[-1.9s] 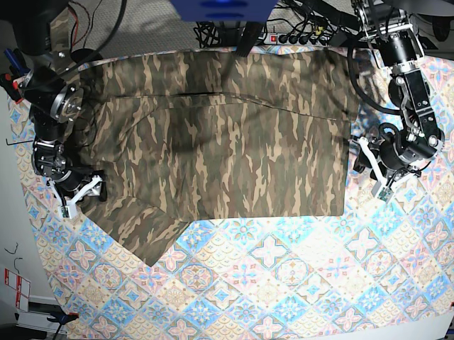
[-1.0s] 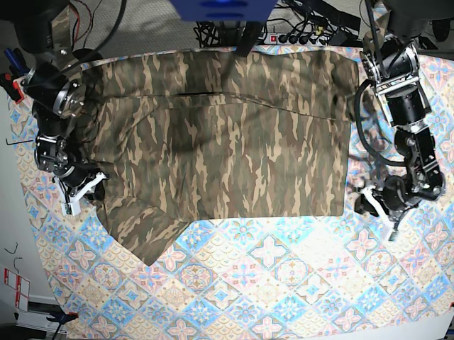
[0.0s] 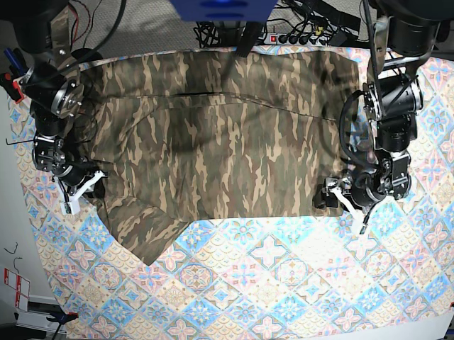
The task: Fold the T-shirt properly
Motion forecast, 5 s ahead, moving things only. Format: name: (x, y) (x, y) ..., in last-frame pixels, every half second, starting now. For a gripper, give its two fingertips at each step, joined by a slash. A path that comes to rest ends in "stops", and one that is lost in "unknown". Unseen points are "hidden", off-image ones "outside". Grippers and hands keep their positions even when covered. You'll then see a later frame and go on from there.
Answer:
camouflage T-shirt: (211, 141) (210, 141) (206, 138) (203, 135) (202, 135) (202, 135) (202, 135) (201, 135) stops
robot's left gripper: (331, 192)/(308, 188) (307, 183)/(302, 182) (316, 183)/(312, 182) (325, 179)/(321, 176) (342, 195)/(332, 190) (328, 198)/(308, 192) (305, 202)/(289, 199) (307, 193)/(304, 192) (332, 189)/(329, 188) (337, 194)/(326, 189) (317, 215)/(298, 211)
robot's right gripper: (104, 174)/(100, 174) (102, 173)/(101, 173) (90, 172)/(89, 172) (76, 172)/(75, 172) (78, 168)/(76, 168) (78, 164)/(76, 165) (78, 164)/(76, 164) (77, 164)/(76, 164) (70, 175)/(69, 176) (75, 158)/(74, 159) (76, 157)/(74, 157)

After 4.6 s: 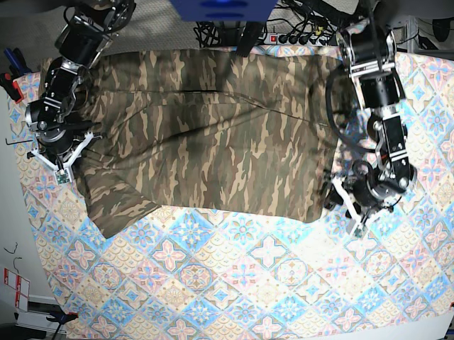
camouflage T-shirt: (199, 132) (199, 132) (198, 132) (197, 132) (197, 131) (195, 130) (197, 124) (198, 118) (195, 108) (192, 97) (190, 91)
robot's left gripper: (339, 206)/(321, 198) (312, 214)/(293, 211) (313, 212)/(295, 208) (316, 203)/(297, 199) (287, 199)/(274, 195) (280, 188)/(278, 188) (303, 179)/(302, 178) (320, 159)/(319, 158) (330, 140)/(328, 139) (344, 121)/(342, 120) (350, 107)/(348, 106)
robot's right gripper: (76, 159)/(74, 160) (75, 155)/(74, 156) (75, 152)/(74, 152) (75, 152)/(74, 153) (73, 154)/(71, 154) (72, 156)/(70, 157) (73, 157)/(72, 157) (77, 155)/(76, 155) (59, 141)/(57, 141) (56, 108)/(54, 109) (58, 74)/(56, 74)

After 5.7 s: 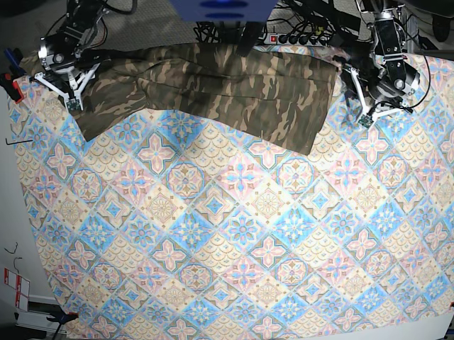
camouflage T-shirt: (203, 89) (203, 89) (203, 89) (202, 89) (202, 89) (202, 92) (201, 98) (199, 104) (196, 120) (206, 122) (214, 123)
robot's left gripper: (364, 104)/(349, 94) (354, 142)/(336, 132) (360, 134)/(327, 114) (341, 110)/(307, 93) (321, 106)/(291, 92) (297, 101)/(281, 92) (280, 111)/(275, 108) (282, 151)/(279, 149) (293, 185)/(290, 184) (353, 192)/(349, 191) (351, 187)/(347, 187)
robot's right gripper: (80, 74)/(67, 77) (81, 79)/(64, 83) (79, 79)/(62, 83) (79, 80)/(62, 84) (79, 80)/(62, 84) (78, 83)/(61, 87) (78, 83)/(62, 87) (78, 83)/(61, 88) (65, 104)/(48, 108) (51, 107)/(34, 109) (41, 87)/(24, 88)

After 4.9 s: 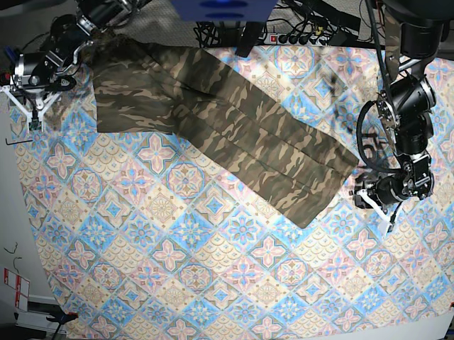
robot's left gripper: (357, 189)/(353, 189) (328, 206)/(325, 204) (300, 199)/(297, 195) (297, 192)/(293, 189) (297, 192)/(293, 188) (296, 187)/(293, 183) (296, 183)/(292, 180) (295, 180)/(292, 176) (296, 180)/(292, 177) (295, 181)/(291, 177) (291, 190)/(288, 187)
robot's right gripper: (41, 91)/(24, 92) (42, 81)/(15, 81) (35, 60)/(10, 58) (72, 64)/(46, 66) (95, 59)/(70, 64) (66, 80)/(41, 81) (90, 64)/(63, 67) (102, 68)/(76, 73) (146, 60)/(122, 68) (132, 88)/(128, 89) (129, 107)/(126, 109)

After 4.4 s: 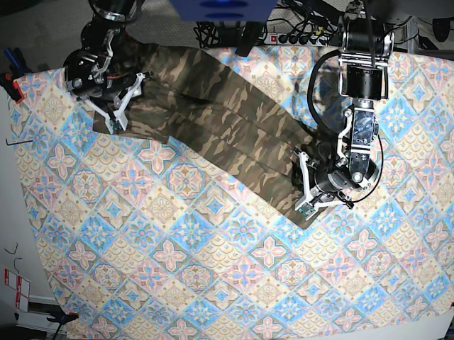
camouflage T-shirt: (212, 124) (209, 125) (206, 126) (201, 132) (201, 128) (201, 127) (203, 127) (205, 128) (209, 128) stops
robot's left gripper: (296, 179)/(293, 176) (298, 186)/(294, 182) (321, 195)/(314, 189) (305, 176)/(299, 171) (299, 168)/(293, 164) (303, 171)/(296, 166) (305, 178)/(299, 173) (310, 193)/(301, 186) (350, 202)/(333, 192) (345, 188)/(329, 180) (343, 182)/(326, 172)
robot's right gripper: (139, 81)/(125, 85) (128, 102)/(125, 103) (126, 98)/(122, 99) (128, 107)/(125, 109) (127, 108)/(123, 110) (102, 118)/(89, 121) (102, 121)/(89, 125) (90, 142)/(76, 146) (91, 136)/(77, 140) (92, 128)/(78, 132) (93, 119)/(80, 124)

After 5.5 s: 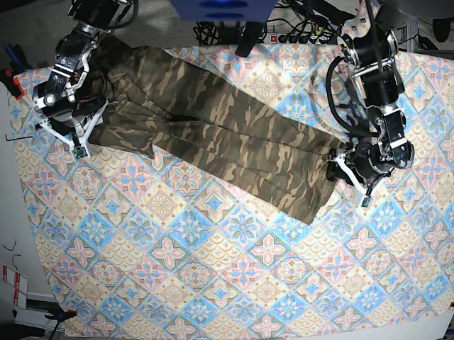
camouflage T-shirt: (210, 128) (210, 128) (209, 128) (208, 128) (212, 136) (216, 143) (210, 140) (198, 130) (196, 126) (194, 121) (193, 120)
robot's left gripper: (339, 168)/(323, 164) (318, 166)/(303, 161) (303, 158)/(288, 153) (295, 162)/(293, 160) (288, 203)/(286, 201) (323, 234)/(321, 233) (291, 207)/(289, 205) (231, 165)/(230, 162) (202, 131)/(202, 128) (182, 118)/(182, 95) (216, 189)/(205, 164)
robot's right gripper: (93, 116)/(80, 121) (93, 116)/(80, 121) (93, 116)/(80, 121) (94, 116)/(81, 121) (93, 117)/(79, 122) (93, 116)/(79, 120) (93, 115)/(80, 119) (96, 111)/(83, 115) (96, 111)/(83, 116) (96, 111)/(82, 116) (64, 115)/(38, 117)

